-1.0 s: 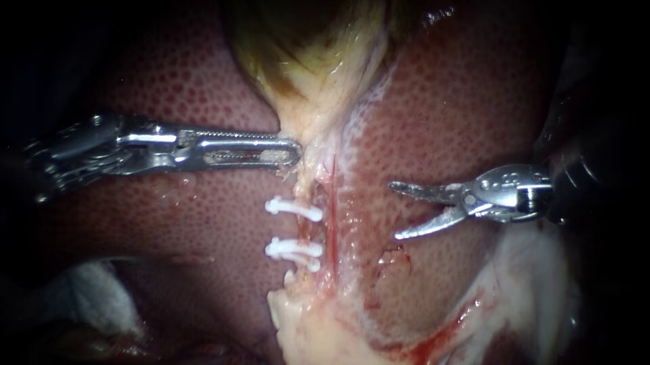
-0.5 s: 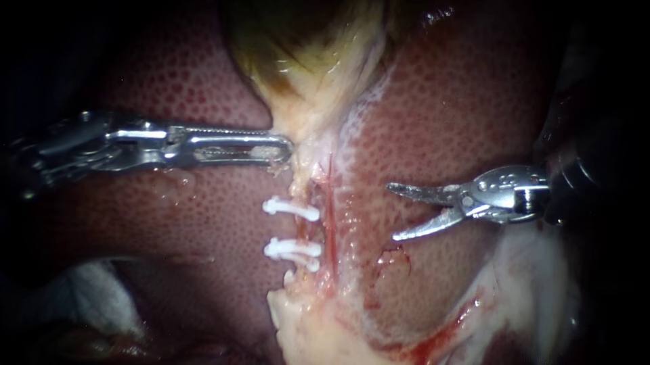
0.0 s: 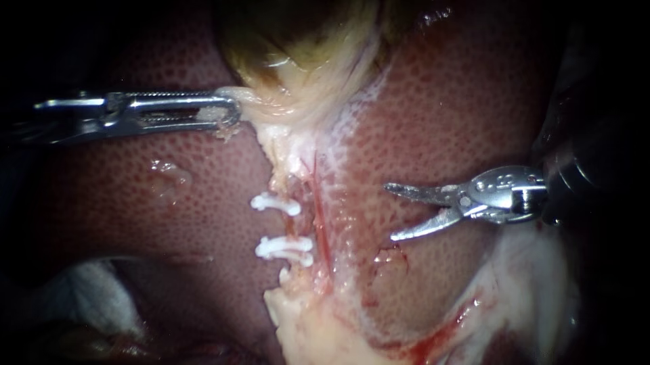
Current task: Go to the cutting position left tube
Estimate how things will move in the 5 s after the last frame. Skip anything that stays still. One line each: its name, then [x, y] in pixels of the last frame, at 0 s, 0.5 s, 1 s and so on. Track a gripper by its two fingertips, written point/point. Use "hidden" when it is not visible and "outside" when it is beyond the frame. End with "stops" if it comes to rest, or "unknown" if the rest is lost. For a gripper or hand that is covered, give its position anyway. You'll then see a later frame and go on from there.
tube with white clips: [287, 223] [278, 221] [278, 221] [278, 221] [278, 221] [278, 221] [277, 222] stops
left gripper: [237, 100]/[239, 114] [220, 96]/[223, 109] [220, 96]/[223, 109] [221, 98]/[223, 111] [221, 99]/[223, 112] [222, 99]/[224, 113] [225, 101]/[227, 114] stops
right gripper: [384, 187]/[391, 237] [383, 187]/[390, 237] [353, 197]/[358, 247] [309, 200]/[311, 248] [283, 201]/[279, 248] [273, 214]/[268, 257] [257, 215]/[253, 257] [242, 212]/[238, 254] [233, 210]/[227, 250] [235, 253]/[232, 258] [236, 252]/[233, 257]

